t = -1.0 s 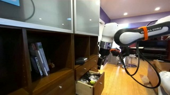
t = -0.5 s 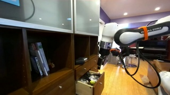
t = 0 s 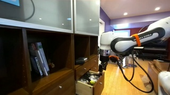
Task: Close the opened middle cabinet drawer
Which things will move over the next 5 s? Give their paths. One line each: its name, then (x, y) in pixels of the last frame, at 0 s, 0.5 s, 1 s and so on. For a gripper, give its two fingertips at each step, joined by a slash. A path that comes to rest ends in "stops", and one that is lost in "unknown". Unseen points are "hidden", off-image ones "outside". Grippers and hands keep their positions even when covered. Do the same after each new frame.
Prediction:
brown wooden drawer: (91, 84) (91, 84) (91, 84) (91, 84) (89, 83) (87, 83) (86, 83) (86, 83) (85, 82) (84, 81) (83, 81)
gripper: (104, 70)/(101, 74) (108, 76)/(105, 81) (109, 81)/(105, 85) (106, 81)/(102, 85) (103, 79)/(99, 83) (99, 78)/(95, 81) (99, 78)/(95, 81) (97, 78)/(94, 81) (93, 78)/(90, 81) (88, 77)/(85, 80) (85, 76)/(82, 79)

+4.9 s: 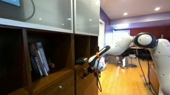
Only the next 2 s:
gripper: (86, 76)/(82, 79) (87, 79)/(84, 81) (96, 79)/(92, 82) (98, 71)/(96, 72) (102, 64)/(99, 65)

